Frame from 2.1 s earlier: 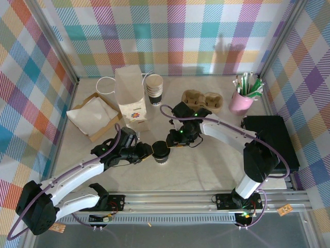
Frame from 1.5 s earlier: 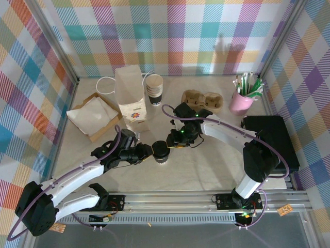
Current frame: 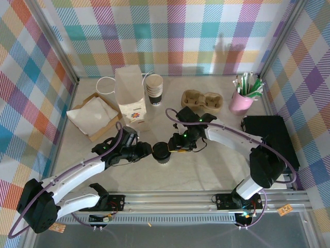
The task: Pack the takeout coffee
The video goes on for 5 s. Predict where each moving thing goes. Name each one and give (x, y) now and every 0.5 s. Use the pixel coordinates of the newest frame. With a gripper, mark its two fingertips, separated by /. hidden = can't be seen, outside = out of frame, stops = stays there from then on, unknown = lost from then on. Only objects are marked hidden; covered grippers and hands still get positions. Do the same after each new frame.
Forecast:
robot's left gripper: (146, 153)/(151, 150) (145, 153)/(150, 150) (144, 158)/(149, 155) (152, 161)/(156, 158) (153, 161)/(157, 158) (153, 161)/(157, 158) (153, 162)/(157, 159) (151, 160)/(155, 157) (149, 158)/(154, 156) (150, 156)/(156, 153) (146, 159)/(151, 157)
robot's right gripper: (171, 150)/(178, 151) (174, 152)/(182, 153) (176, 150)/(184, 150) (174, 149)/(181, 149) (172, 148)/(179, 149) (173, 149)/(179, 150) (173, 149)/(179, 150) (173, 150)/(180, 151) (177, 153)/(184, 154) (179, 150)/(187, 150) (175, 146)/(183, 144)

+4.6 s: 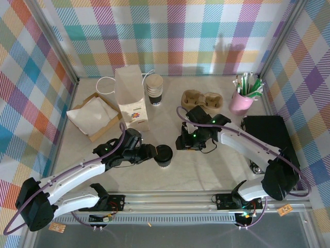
robot's left gripper: (149, 156)/(156, 153) (146, 161)/(151, 158) (149, 162)/(154, 159) (151, 161)/(156, 158) (152, 162)/(156, 159) (151, 162)/(155, 159) (151, 160)/(155, 157) (147, 159)/(153, 156) (117, 141)/(135, 136) (97, 143)/(118, 137) (90, 140)/(113, 135)
robot's right gripper: (178, 149)/(186, 149) (176, 146)/(184, 144) (172, 147)/(179, 148) (171, 149)/(178, 150) (171, 149)/(178, 150) (170, 149)/(177, 150) (173, 149)/(180, 151) (174, 148)/(183, 148) (161, 153)/(174, 139) (158, 162)/(169, 145) (157, 160)/(167, 143)

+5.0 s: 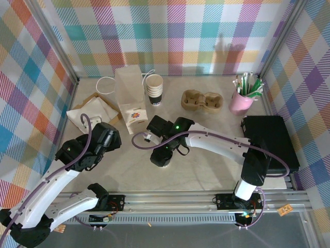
black lidded coffee cup: (163, 156) (163, 156) (163, 156) (163, 156) (163, 156) (164, 155) (176, 153) (199, 148) (216, 140) (227, 131) (229, 129)
robot's left gripper: (90, 140)/(113, 135) (91, 142)/(114, 138) (93, 145)/(115, 140) (94, 145)/(116, 140) (94, 145)/(116, 140) (94, 145)/(116, 140) (96, 139)/(118, 136) (106, 122)/(128, 123) (115, 109)/(136, 111) (116, 108)/(137, 110) (112, 110)/(134, 111)
robot's right gripper: (157, 160)/(167, 143) (157, 162)/(166, 145) (158, 159)/(167, 143) (159, 158)/(168, 144) (159, 158)/(167, 146) (160, 157)/(168, 146) (171, 155)/(180, 145) (195, 146)/(207, 141) (211, 138)/(224, 136) (226, 125)/(238, 125) (227, 122)/(240, 122)

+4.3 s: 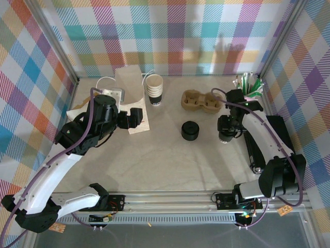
black lidded coffee cup: (227, 132) (229, 129) (231, 127) (232, 125) (232, 125) (232, 125) (232, 125) hidden hidden hidden hidden
robot's left gripper: (117, 108)/(138, 110) (113, 109)/(134, 110) (109, 109)/(131, 110) (105, 93)/(129, 93) (104, 85)/(124, 82) (105, 92)/(124, 88) (102, 90)/(122, 87) (101, 90)/(121, 87) (101, 90)/(121, 87) (101, 90)/(121, 87) (96, 89)/(116, 86)
robot's right gripper: (223, 128)/(236, 128) (227, 122)/(239, 123) (225, 121)/(242, 122) (227, 110)/(242, 112) (212, 99)/(226, 100) (205, 98)/(216, 100) (199, 97)/(208, 97) (198, 99)/(206, 99) stops

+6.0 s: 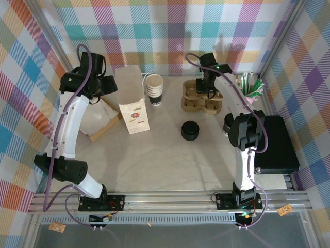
printed white paper bag: (131, 100) (131, 100) (131, 100) (131, 100) (131, 100) (131, 100) (131, 100) (130, 109) (149, 131) (153, 142) (153, 147)
brown pulp cup carrier: (204, 90) (203, 90) (203, 90) (203, 90) (204, 90) (204, 90) (204, 89) (202, 94) (201, 98) (194, 97) (177, 98)
robot's left gripper: (95, 90)/(110, 86) (103, 86)/(115, 84) (108, 85)/(117, 84) (110, 87)/(115, 87) (111, 88)/(114, 88) (113, 89)/(115, 89) (114, 90)/(114, 90) (113, 98)/(113, 98) (133, 115)/(133, 115) (139, 123)/(140, 123) (132, 114)/(140, 117)
robot's right gripper: (200, 91)/(207, 90) (200, 91)/(206, 91) (199, 90)/(206, 90) (200, 91)/(206, 91) (200, 91)/(206, 91) (200, 91)/(207, 90) (201, 89)/(207, 88) (198, 93)/(205, 92) (199, 100)/(205, 99) (192, 99)/(197, 96) (177, 97)/(180, 93)

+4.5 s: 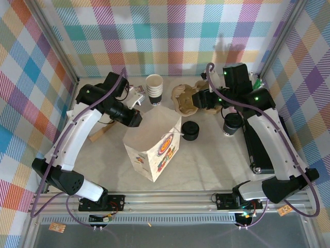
brown pulp cup carrier: (194, 97) (177, 98) (158, 109) (150, 125) (148, 131) (147, 131) (148, 133) (149, 136) (148, 139) (148, 141) (149, 143)
robot's left gripper: (139, 123)/(140, 123) (131, 114)/(140, 117) (121, 120)/(130, 123) (117, 132)/(125, 134) (119, 136)/(127, 138) (123, 138)/(128, 140) (124, 141)/(124, 141) (123, 141)/(126, 142) stops
robot's right gripper: (192, 99)/(197, 96) (176, 97)/(180, 93) (157, 113)/(159, 110) (151, 127)/(154, 123) (150, 134)/(153, 130) (149, 133)/(152, 129) (150, 134)/(153, 130) (150, 139)/(154, 136) (149, 141)/(153, 137) (150, 140)/(154, 136) (150, 143)/(154, 138)

